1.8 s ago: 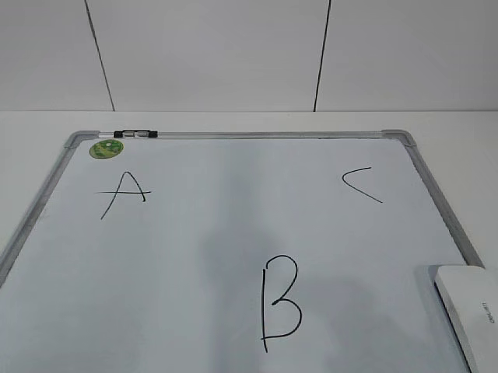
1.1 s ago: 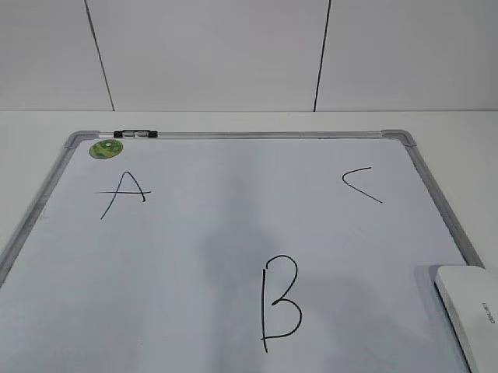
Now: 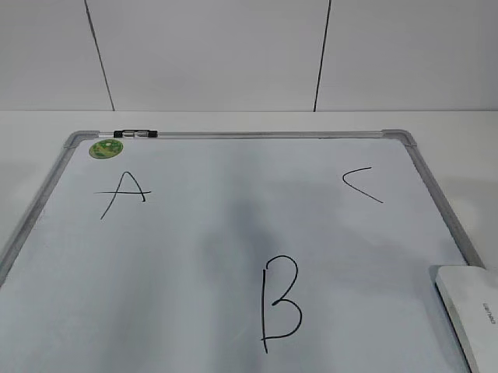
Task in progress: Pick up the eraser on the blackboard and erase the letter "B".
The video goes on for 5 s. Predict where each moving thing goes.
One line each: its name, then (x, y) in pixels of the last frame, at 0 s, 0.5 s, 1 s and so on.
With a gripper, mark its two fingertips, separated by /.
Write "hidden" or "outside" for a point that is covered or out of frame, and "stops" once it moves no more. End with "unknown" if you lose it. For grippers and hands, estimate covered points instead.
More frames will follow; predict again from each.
robot's left gripper: outside outside outside/(10, 175) (24, 188)/(41, 190) (32, 202)/(49, 204) (40, 204)/(46, 205) (44, 204)/(45, 205) stops
robot's right gripper: outside outside outside outside outside outside outside outside (484, 307)/outside (461, 321)/outside (449, 332)/outside

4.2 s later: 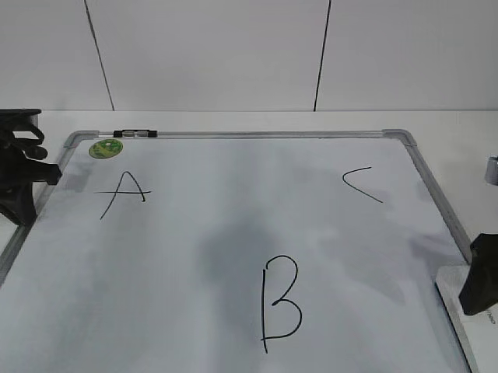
white board eraser: (476, 322) (476, 322) (476, 322) (476, 319) (472, 300) (444, 284) (395, 292) (346, 300) (275, 321) (251, 324) (304, 275)
robot's right gripper: (472, 312)/outside (452, 325)/outside (449, 332)/outside (459, 333)/outside (457, 305)/outside (408, 283)/(454, 280) (337, 274)/(380, 268) (324, 288)/(366, 279) (247, 340)/(290, 319) (214, 341)/(257, 316) (275, 279)/(315, 267)

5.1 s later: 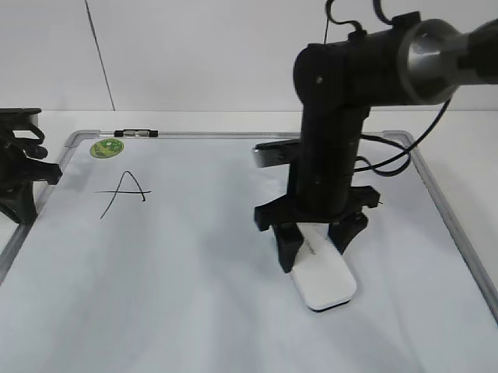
white board eraser: (315, 265) (286, 291) (257, 316) (242, 328) (282, 284) (322, 240) (381, 207) (432, 203) (441, 207) (435, 211) (431, 217)
robot's right gripper: (292, 268)/(331, 258) (309, 259)/(348, 249) (206, 358)/(249, 327) (203, 356)/(246, 325) (284, 268)/(323, 256) (288, 257)/(325, 246) (357, 194)/(397, 192) (416, 204)/(456, 204) (413, 213)/(452, 213) (413, 207)/(451, 209) (409, 215)/(446, 217)

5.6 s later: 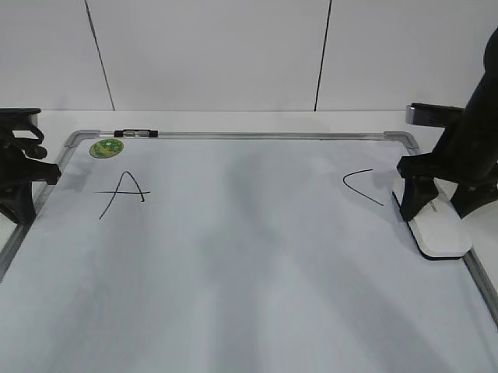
robot's left gripper: (43, 205)/(44, 205) (43, 205)/(44, 205) (42, 205)/(44, 205) (26, 198)/(51, 199) outside/(20, 148) outside outside stops
robot's right gripper: (411, 219)/(449, 221) (411, 190)/(457, 191) (421, 145)/(465, 150) (441, 100)/(488, 106) (492, 96)/outside outside outside stops

